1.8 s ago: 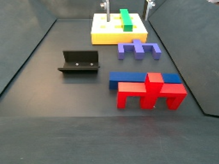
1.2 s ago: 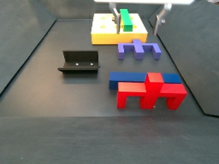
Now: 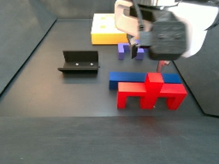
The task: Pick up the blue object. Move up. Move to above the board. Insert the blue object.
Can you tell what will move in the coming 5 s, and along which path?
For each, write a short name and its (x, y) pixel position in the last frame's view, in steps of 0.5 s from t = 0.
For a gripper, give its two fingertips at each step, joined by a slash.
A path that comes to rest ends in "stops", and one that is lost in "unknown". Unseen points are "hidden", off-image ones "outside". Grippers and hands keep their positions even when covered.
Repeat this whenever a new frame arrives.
gripper: (133, 56)/(158, 69) (138, 57)/(157, 73) (144, 60)/(158, 77) (145, 63)/(156, 80) (144, 67)/(154, 85) (144, 68)/(153, 85) (143, 66)/(152, 83) (146, 65)/(154, 82) (150, 66)/(158, 83) (154, 67)/(162, 84) (154, 68)/(162, 86)

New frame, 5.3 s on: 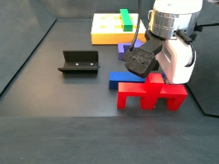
long blue bar: (145, 81) (145, 81) (146, 81) (146, 80) (147, 77) (148, 72) (149, 67) hidden hidden hidden hidden
gripper: (154, 70)/(162, 87) (152, 70)/(160, 88) (152, 71)/(160, 88) (153, 75)/(156, 82) (155, 74)/(159, 82) (155, 73)/(158, 81) (154, 69)/(158, 77) (164, 45)/(168, 53) outside outside outside

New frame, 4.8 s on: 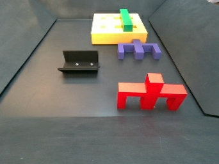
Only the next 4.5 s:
long blue bar: hidden hidden hidden hidden hidden hidden (116, 2) (115, 10) (114, 18) (112, 19)
gripper: outside outside outside outside outside outside outside (109, 5)/(118, 5) (109, 14)/(117, 14) (107, 14)/(115, 14)

